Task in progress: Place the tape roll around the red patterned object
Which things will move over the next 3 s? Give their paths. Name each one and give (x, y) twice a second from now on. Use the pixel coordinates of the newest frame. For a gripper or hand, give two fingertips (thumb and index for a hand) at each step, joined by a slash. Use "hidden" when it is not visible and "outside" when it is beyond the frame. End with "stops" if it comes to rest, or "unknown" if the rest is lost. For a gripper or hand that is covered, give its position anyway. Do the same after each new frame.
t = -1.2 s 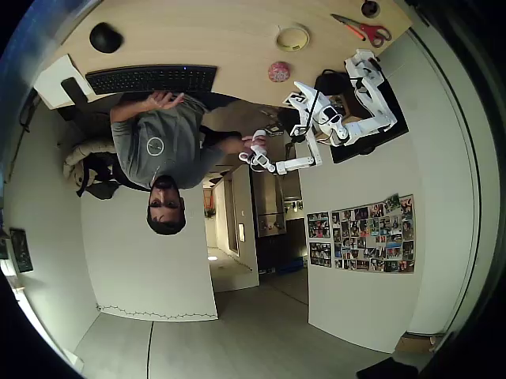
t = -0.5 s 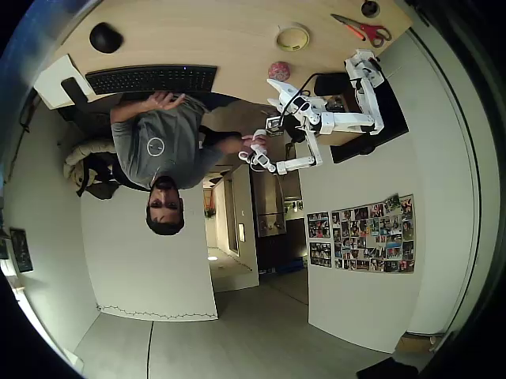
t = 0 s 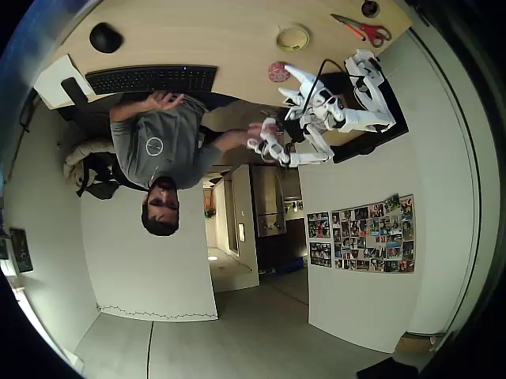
masking tape roll: (293, 37) (292, 37) (289, 41) (279, 64) (276, 77) (279, 75) (279, 75)
white robot gripper: (285, 66)/(279, 89) (281, 51)/(276, 63) (278, 48)/(275, 55) (276, 74)/(276, 81) (275, 88)/(275, 95) (280, 87)/(279, 97) (282, 87)/(284, 101)
human hand on the right: (255, 142)/(274, 130) (252, 134)/(270, 125) (254, 138)/(270, 131) (256, 151)/(271, 144) (255, 153)/(271, 144) (257, 153)/(276, 143) (262, 160)/(280, 152)

